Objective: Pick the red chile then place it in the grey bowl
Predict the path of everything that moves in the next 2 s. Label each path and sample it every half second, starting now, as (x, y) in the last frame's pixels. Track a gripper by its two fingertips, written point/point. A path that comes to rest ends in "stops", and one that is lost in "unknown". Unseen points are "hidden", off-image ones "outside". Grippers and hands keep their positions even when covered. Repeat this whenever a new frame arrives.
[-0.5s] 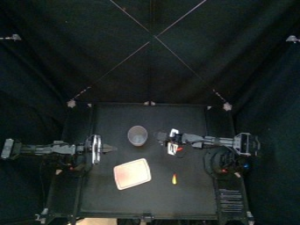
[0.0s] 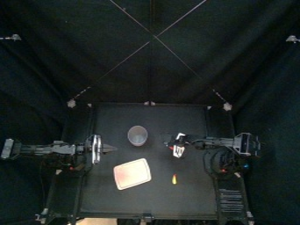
red chile: (175, 149) (170, 146) (166, 143) (145, 136) (138, 136)
right gripper: (172, 152)/(174, 144) (167, 148)/(169, 142) (163, 144)/(164, 141) (144, 137)/(144, 134) (142, 139)/(145, 132)

